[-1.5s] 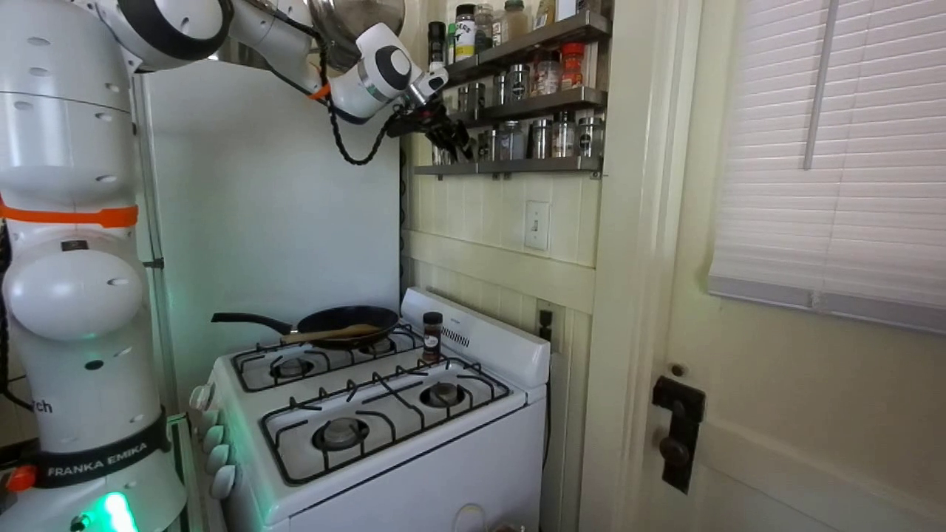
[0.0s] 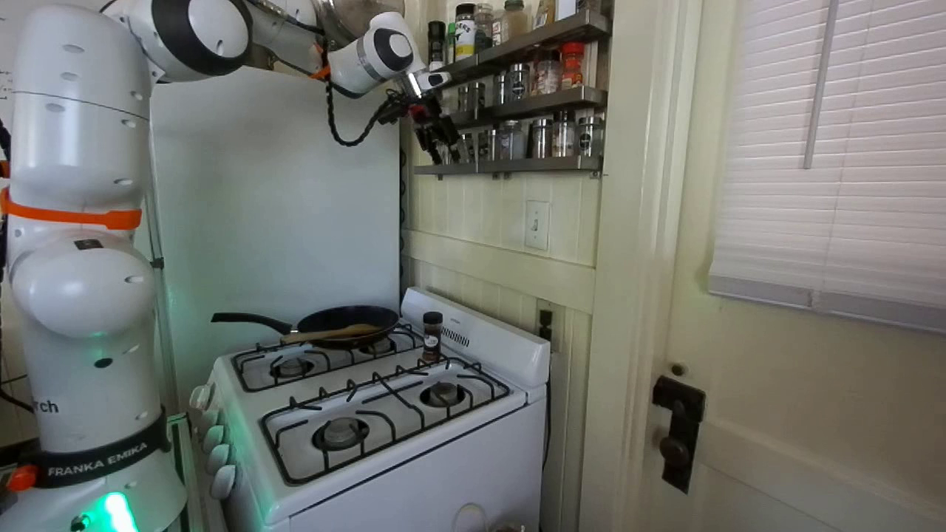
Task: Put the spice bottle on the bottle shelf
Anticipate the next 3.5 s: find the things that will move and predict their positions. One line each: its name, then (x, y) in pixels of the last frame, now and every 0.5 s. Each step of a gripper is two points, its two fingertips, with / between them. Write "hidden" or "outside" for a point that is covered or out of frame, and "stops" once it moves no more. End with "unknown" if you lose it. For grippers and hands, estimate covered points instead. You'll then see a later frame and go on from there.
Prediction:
gripper: (458, 159)/(441, 164) (455, 158)/(444, 161) (455, 153)/(453, 153) (457, 150)/(456, 150) (449, 155)/(449, 155) (431, 155)/(424, 156) (423, 129)/(407, 132) (401, 126)/(386, 126)

